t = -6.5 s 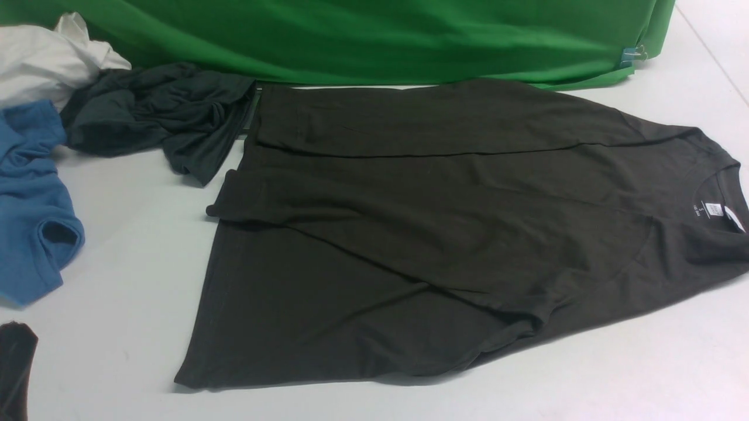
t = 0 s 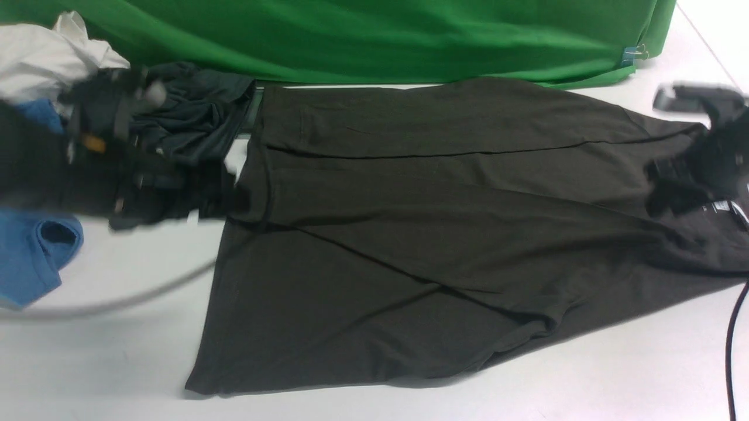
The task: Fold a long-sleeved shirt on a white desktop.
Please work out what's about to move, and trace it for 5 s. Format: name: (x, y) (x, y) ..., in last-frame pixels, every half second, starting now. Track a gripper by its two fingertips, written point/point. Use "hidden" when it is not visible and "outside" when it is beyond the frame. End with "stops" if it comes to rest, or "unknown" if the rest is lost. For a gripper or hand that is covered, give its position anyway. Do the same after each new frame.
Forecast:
robot's left gripper: (190, 211)/(245, 205) (239, 120)/(287, 106) (248, 152)/(287, 133) (258, 144)/(293, 123) (271, 142)/(284, 134) (281, 133)/(283, 131) (292, 82)/(294, 80) (299, 172)/(302, 172) (312, 135)/(314, 134) (295, 188)/(299, 188) (264, 214)/(303, 213)
robot's right gripper: (649, 212)/(670, 212) (623, 92)/(647, 96) (531, 147)/(556, 142) (529, 148)/(554, 144) (529, 148)/(554, 144) (529, 148)/(554, 143) (568, 108)/(595, 104) (584, 96)/(612, 92) (588, 98)/(616, 92) (588, 100)/(616, 94) (585, 108)/(613, 102)

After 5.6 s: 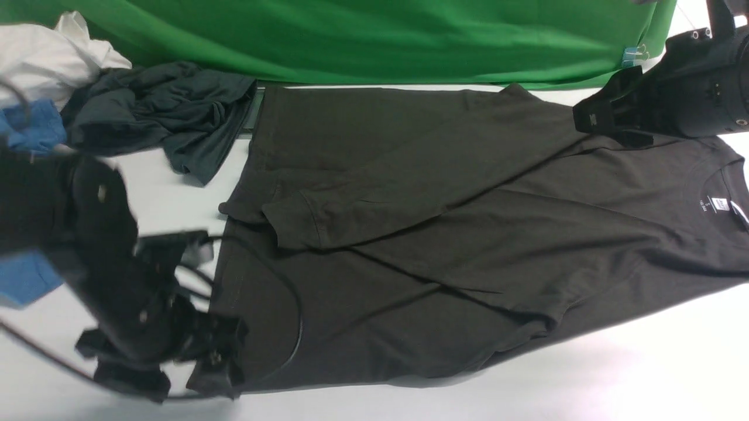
black long-sleeved shirt: (445, 233) (445, 233) (440, 236) (430, 244) (428, 245) (427, 246) (435, 251) (448, 247) (449, 207) (456, 181) (468, 175)
robot's left gripper: (168, 389)/(237, 387) (188, 398)/(237, 393) (203, 391)/(207, 391) (141, 347)/(147, 347) (140, 348)/(145, 348) (140, 348)/(145, 348) (135, 346)/(140, 346) (138, 334)/(143, 334) (162, 202)/(167, 202) (222, 67)/(226, 67) (241, 103)/(264, 100)
robot's right gripper: (580, 117)/(607, 111) (582, 127)/(610, 120) (670, 233)/(693, 214) (725, 310)/(735, 284) (690, 342)/(695, 315) (684, 328)/(686, 310) (725, 351)/(725, 349) (725, 350)/(725, 348) (718, 238)/(719, 236) (660, 95)/(661, 94) (622, 115)/(643, 101)

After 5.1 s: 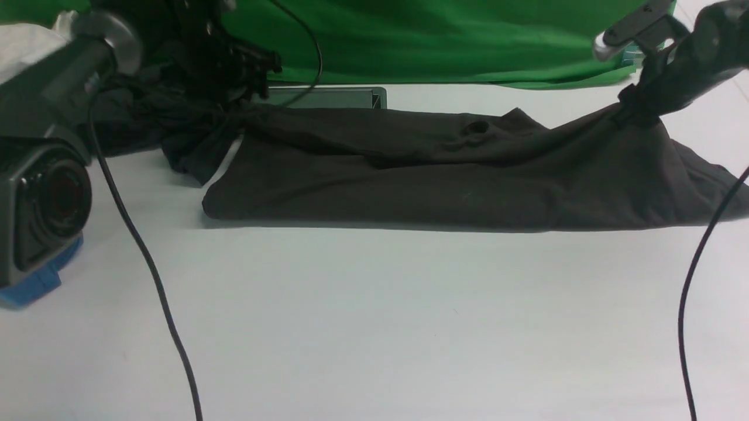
black long-sleeved shirt: (470, 174) (470, 174) (470, 174) (469, 180) (466, 194) (442, 265) (428, 308) stops
robot's left gripper: (230, 94)/(266, 90) (159, 98)/(213, 88) (244, 168)/(249, 168) (261, 206)/(263, 207) (246, 244)/(248, 244) (199, 353)/(201, 353) (176, 343)/(192, 342) (181, 270)/(230, 269) (128, 267)/(184, 267) (111, 267)/(168, 269) (107, 267)/(164, 270)
robot's right gripper: (628, 118)/(655, 100) (732, 74)/outside (682, 139)/(683, 139) (645, 207)/(646, 207) (655, 244)/(657, 244) (680, 339)/(688, 338) (642, 249)/(662, 241) (439, 242)/(449, 210) (372, 305)/(367, 271) (366, 286)/(365, 284) (383, 206)/(383, 205)

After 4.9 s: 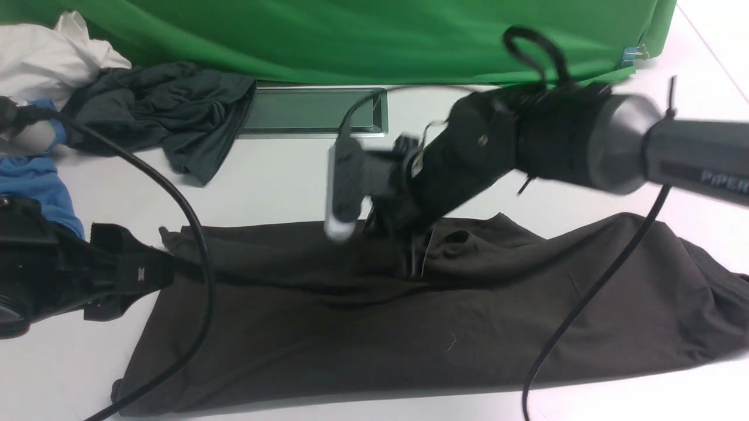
black long-sleeved shirt: (428, 308) (426, 304) (426, 304) (426, 304) (427, 301) (435, 288) (438, 283) stops
robot's left gripper: (107, 267)/(164, 270) (107, 267)/(164, 270) (107, 267)/(165, 271) (115, 312)/(171, 315) (116, 309)/(172, 312) (116, 309)/(172, 312) (116, 309)/(172, 312) (130, 317)/(189, 304) (145, 329)/(204, 327) (195, 347)/(212, 346) (186, 328)/(192, 328)
robot's right gripper: (373, 233)/(373, 232) (386, 179)/(389, 171) (445, 145)/(465, 110) (464, 236)/(482, 209) (468, 243)/(473, 236) (487, 205)/(489, 203) (496, 203)/(502, 197) (533, 98)/(579, 70) (506, 121)/(547, 96) (485, 145)/(523, 116) (492, 131)/(532, 102)

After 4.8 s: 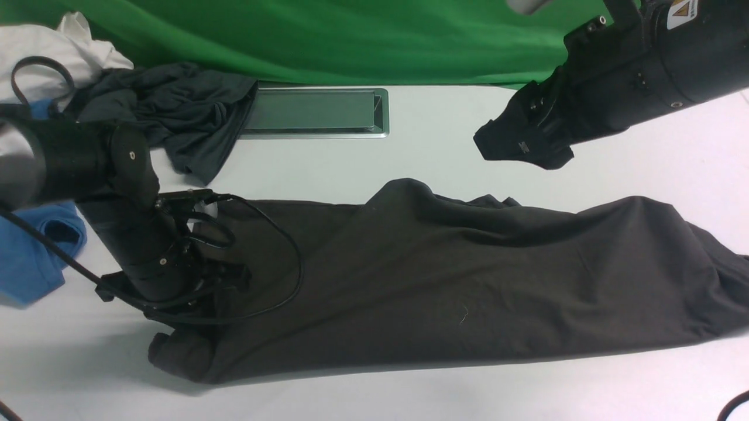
black long-sleeved shirt: (439, 282) (429, 275) (439, 260) (511, 278) (519, 287) (517, 288) (517, 288) (517, 288) (528, 289) (541, 292) (541, 292)
robot's left gripper: (203, 343)/(209, 343) (89, 283)/(94, 280) (188, 103)/(191, 100) (612, 232)/(620, 234) (613, 283)/(675, 318) (393, 75)/(453, 102) (331, 249)/(334, 249) (324, 259)/(339, 260) (324, 259)/(339, 260) (323, 258)/(340, 259) (304, 179)/(322, 181)
robot's right gripper: (486, 144)/(524, 114) (585, 51)/(628, 30) outside outside outside outside (554, 234)/(608, 223) (540, 267)/(559, 263) (612, 222)/(618, 221) (650, 223)/(697, 217) (572, 237)/(575, 236)

